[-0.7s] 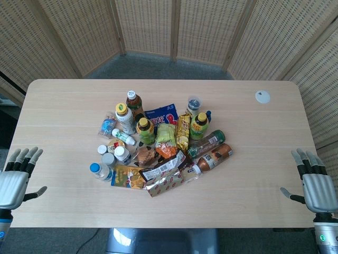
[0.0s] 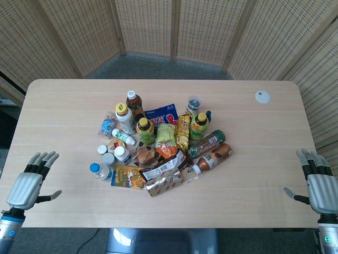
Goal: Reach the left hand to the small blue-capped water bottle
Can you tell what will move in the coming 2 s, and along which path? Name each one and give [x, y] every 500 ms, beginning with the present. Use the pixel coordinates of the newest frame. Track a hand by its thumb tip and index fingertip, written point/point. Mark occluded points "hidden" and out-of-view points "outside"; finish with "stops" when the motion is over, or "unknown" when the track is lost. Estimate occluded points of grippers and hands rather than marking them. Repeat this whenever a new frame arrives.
small blue-capped water bottle: [102, 171] [102, 171] [102, 171] [100, 172] [80, 159]
left hand: [61, 191]/[58, 155] [98, 191]/[93, 155] [103, 182]/[100, 162] [102, 180]/[97, 163] [85, 170]/[76, 150]

